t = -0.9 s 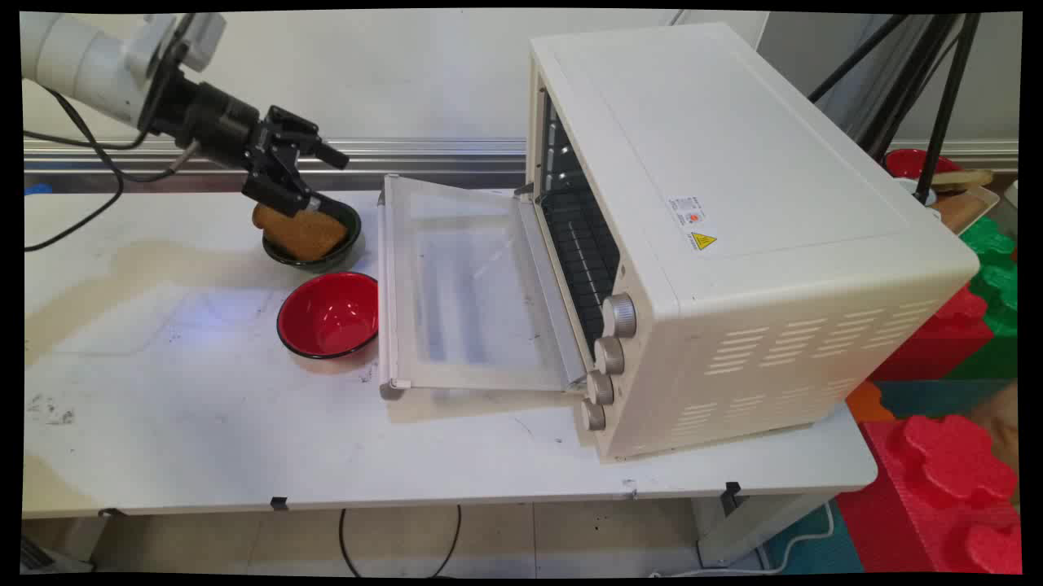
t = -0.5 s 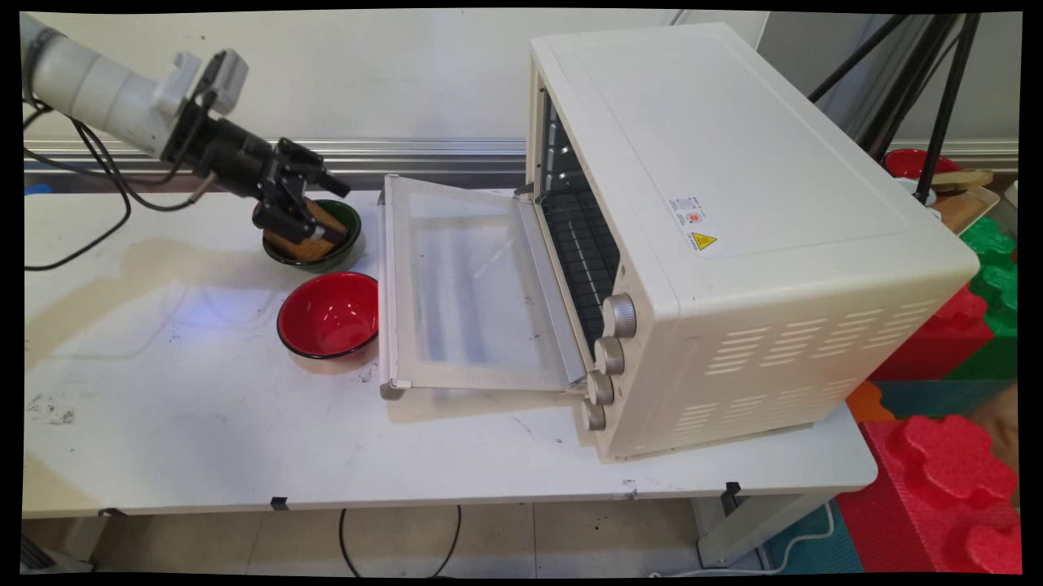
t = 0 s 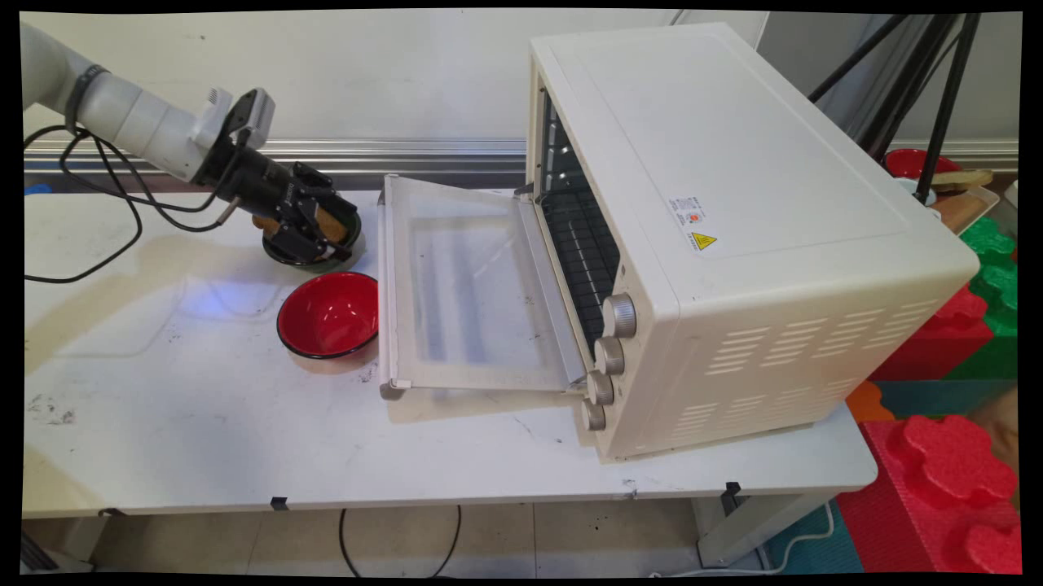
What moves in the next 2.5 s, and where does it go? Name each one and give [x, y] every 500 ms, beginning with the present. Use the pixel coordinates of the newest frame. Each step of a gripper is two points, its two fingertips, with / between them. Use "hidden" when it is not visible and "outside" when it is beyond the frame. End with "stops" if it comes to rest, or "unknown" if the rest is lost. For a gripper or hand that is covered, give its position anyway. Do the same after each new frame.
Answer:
glass oven door: [468, 286] [468, 286] [468, 286] [468, 286] [472, 275] [485, 255]
black robot gripper: [355, 212]/[345, 256] [366, 224]/[361, 249] [373, 238]/[370, 244] [381, 238]/[378, 244] [394, 215]/[392, 222] [424, 183]/[422, 190]

